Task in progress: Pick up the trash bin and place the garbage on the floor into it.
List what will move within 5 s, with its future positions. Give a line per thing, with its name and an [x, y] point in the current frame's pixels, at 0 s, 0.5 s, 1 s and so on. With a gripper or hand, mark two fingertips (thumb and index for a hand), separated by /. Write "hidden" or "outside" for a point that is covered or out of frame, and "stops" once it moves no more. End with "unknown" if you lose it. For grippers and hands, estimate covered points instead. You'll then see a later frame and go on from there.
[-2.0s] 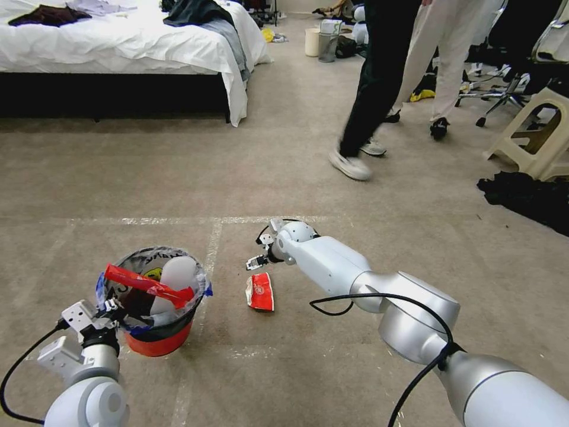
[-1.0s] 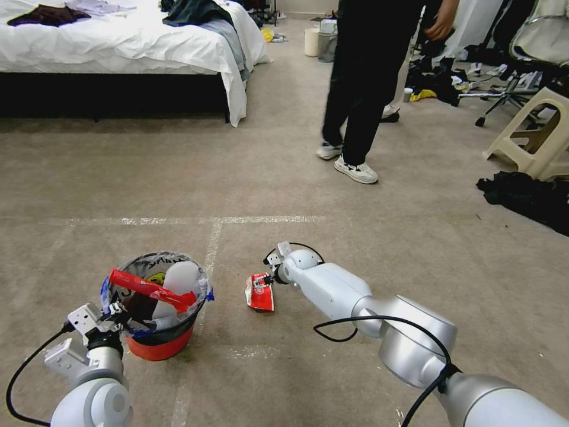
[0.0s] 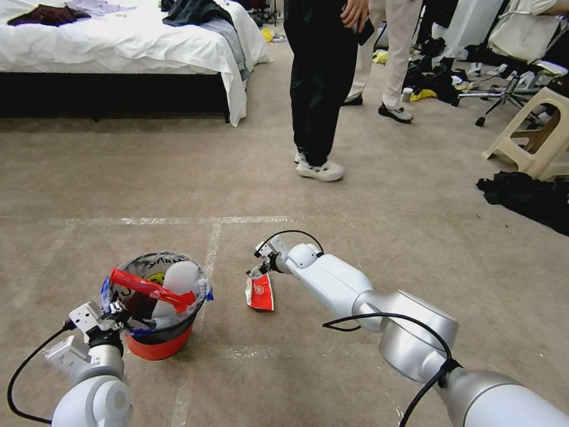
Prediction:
red trash bin with liner: [156, 304] [152, 305] [148, 306] [127, 312] [108, 318] [110, 319] [113, 319] [115, 319] [117, 318] [121, 318] [125, 315]
crushed red paper cup: [260, 293] [260, 305] [260, 316] [260, 321] stops
human hand: [341, 16]/[345, 26] [320, 35]/[323, 45] [298, 53]/[301, 64] [293, 57]/[297, 67] [294, 53]/[299, 63] [305, 50]/[309, 58] [303, 51]/[307, 60] [322, 55]/[326, 65] [392, 54]/[396, 65] [447, 47]/[451, 59] outside
robot's left gripper: [115, 294]/[116, 293] [116, 295]/[118, 293] [115, 295]/[117, 294] [71, 304]/[73, 303] [60, 312]/[62, 310] [63, 313]/[65, 311] [66, 312]/[68, 310] [70, 312]/[72, 310] [75, 311]/[77, 309] [73, 313]/[75, 311] [80, 308]/[82, 306]
robot's right gripper: [266, 255]/[247, 272] [262, 258]/[243, 274] [245, 269]/[223, 278] [260, 290]/[235, 296] [253, 303]/[228, 309] [254, 306]/[229, 313] [232, 305]/[205, 314] [249, 300]/[223, 311] [262, 305]/[236, 317] [264, 308]/[239, 321] [270, 315]/[246, 328]

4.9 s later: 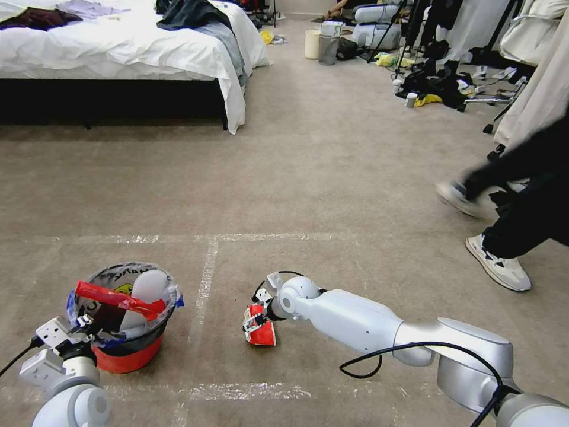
red trash bin with liner: [125, 316] [123, 313] [126, 312] [130, 311] [137, 311] [147, 311] [159, 311] [172, 309] [176, 307] [179, 305] [183, 302]
crushed red paper cup: [260, 325] [261, 326] [265, 324] [264, 323] [265, 318] [267, 297] [260, 257] [237, 220] [213, 242] [189, 264] [178, 277]
robot's left gripper: [80, 309]/[82, 307] [78, 305]/[80, 304] [81, 306]/[83, 304] [85, 305]/[87, 303] [94, 303]/[96, 302] [105, 302]/[107, 301] [116, 300]/[118, 299] [135, 300]/[137, 299] [142, 297]/[144, 295] stops
robot's right gripper: [269, 314]/[245, 327] [268, 322]/[252, 330] [262, 322]/[259, 323] [260, 322]/[259, 322] [261, 319]/[260, 319] [263, 301]/[263, 301] [271, 259]/[271, 259] [233, 214]/[233, 214] [185, 228]/[185, 228] [187, 264]/[187, 264] [201, 265]/[188, 279]

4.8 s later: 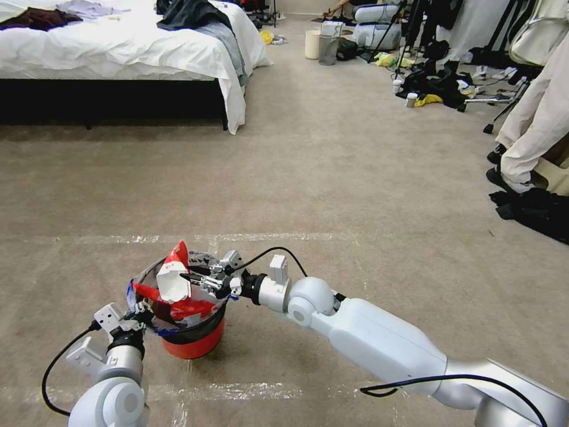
red trash bin with liner: [181, 303] [185, 300] [188, 297] [191, 294] [193, 297] stops
crushed red paper cup: [175, 277] [182, 276] [189, 276] [196, 276] [196, 291] [196, 301] stops
robot's left gripper: [142, 295]/[144, 294] [143, 295]/[144, 293] [145, 293]/[147, 292] [153, 289]/[154, 287] [160, 291]/[161, 290] [159, 294]/[161, 293] [155, 296]/[168, 287] [148, 301]/[176, 282] [128, 285]/[163, 268] [105, 270]/[150, 256] [73, 270]/[134, 258]
robot's right gripper: [193, 267]/[185, 275] [212, 252]/[190, 272] [227, 218]/[200, 237] [283, 206]/[260, 221] [299, 207]/[275, 222] [299, 211]/[276, 225] [301, 215]/[279, 230] [300, 218]/[278, 233] [308, 205]/[283, 217] [340, 186]/[308, 191] [412, 189]/[373, 187]

